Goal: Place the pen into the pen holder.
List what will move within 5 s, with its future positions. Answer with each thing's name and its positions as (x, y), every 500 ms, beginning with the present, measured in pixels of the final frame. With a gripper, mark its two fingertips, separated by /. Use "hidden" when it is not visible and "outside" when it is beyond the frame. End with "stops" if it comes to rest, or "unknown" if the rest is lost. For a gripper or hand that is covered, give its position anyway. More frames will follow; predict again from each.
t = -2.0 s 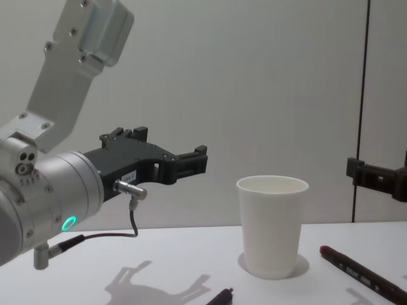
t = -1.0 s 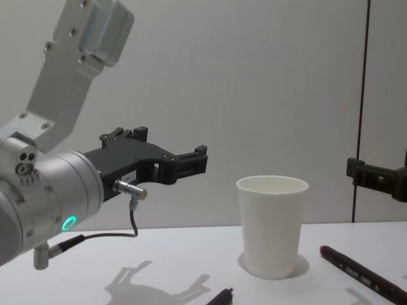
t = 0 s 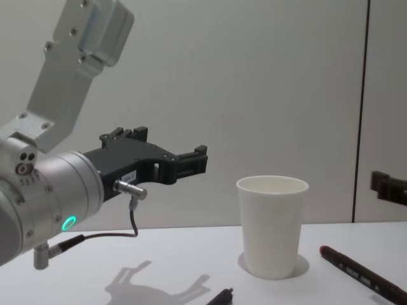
right gripper: (376, 180)/(406, 173) (389, 195)/(406, 187) (378, 207)/(406, 198) (347, 222)/(406, 212) (333, 241)/(394, 229) (328, 258)/(388, 244) (325, 270)/(384, 255) (326, 274)/(382, 258) (333, 273)/(379, 260) (342, 273)/(375, 263) (350, 273)/(372, 265)

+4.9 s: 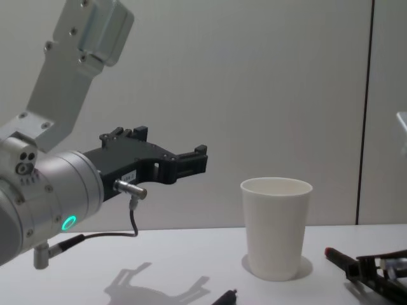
black marker with red ends: (371, 280) (372, 280) (372, 280) (374, 279) (379, 275) (382, 255) (371, 209) (346, 155) (306, 105) (287, 105) (272, 109)
right gripper: (349, 273)/(373, 265) (353, 272)/(370, 266) (355, 272)/(368, 267) (357, 271)/(368, 267) (362, 268)/(373, 264) (365, 248)/(375, 244) (356, 203)/(366, 199) (333, 151)/(343, 147) (294, 102)/(305, 97) (276, 101)/(286, 97) (259, 103)/(270, 98)

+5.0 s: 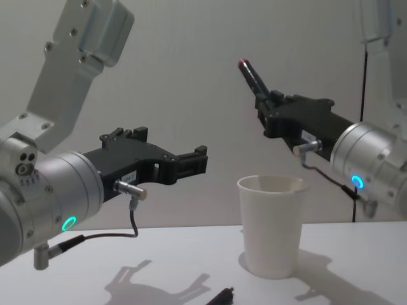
black marker with red ends: (272, 109) (258, 130) hidden hidden hidden hidden (268, 205) stops
right gripper: (259, 103)/(270, 98) (246, 124)/(256, 119) (234, 138)/(253, 131) (223, 148)/(258, 136) (224, 145)/(269, 133) (234, 133)/(282, 124) (244, 121)/(296, 115) (278, 131)/(334, 125) (327, 154)/(385, 146) (350, 166)/(406, 157) (351, 166)/(406, 158)

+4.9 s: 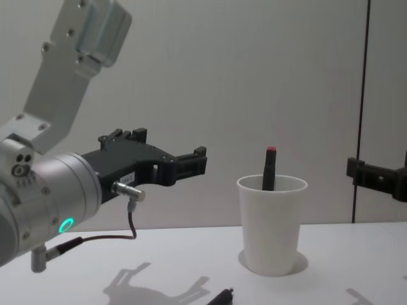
left gripper: (141, 133)/(201, 152) (143, 156)/(202, 177) (144, 178)/(203, 202) (150, 209)/(209, 236) (158, 246)/(218, 277) (153, 278)/(215, 301) (144, 299)/(209, 304) (145, 304)/(211, 304) (149, 304)/(215, 304) stops

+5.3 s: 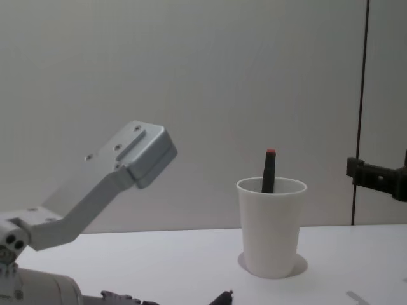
black and silver click pen: (198, 304) (198, 304) (198, 304) (199, 304) (199, 304) (197, 296) (186, 249) (177, 192) (175, 140) (192, 127) (226, 119)
left gripper: (152, 304)/(216, 304) (154, 304)/(215, 304) (163, 304)/(203, 304) (170, 304)/(200, 304) (177, 304)/(196, 304) (182, 295)/(192, 296) (177, 247)/(187, 251) (172, 189)/(180, 193) (172, 139)/(178, 143) (188, 126)/(194, 130) (222, 119)/(228, 123)

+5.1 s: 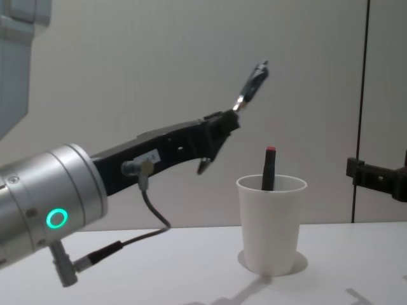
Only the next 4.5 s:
black and silver click pen: (233, 118) (268, 117) (283, 118) (287, 119) stops
left gripper: (230, 118)/(235, 121) (263, 118)/(269, 123) (279, 120)/(284, 124) (283, 120)/(289, 125) stops
right gripper: (351, 166)/(406, 158) (351, 166)/(406, 158) (349, 163)/(406, 156) (357, 141)/(406, 145) (371, 107)/(406, 130) (355, 86)/(388, 121) (339, 65)/(369, 112) (311, 77)/(346, 124) (283, 79)/(319, 125) (268, 90)/(303, 131)

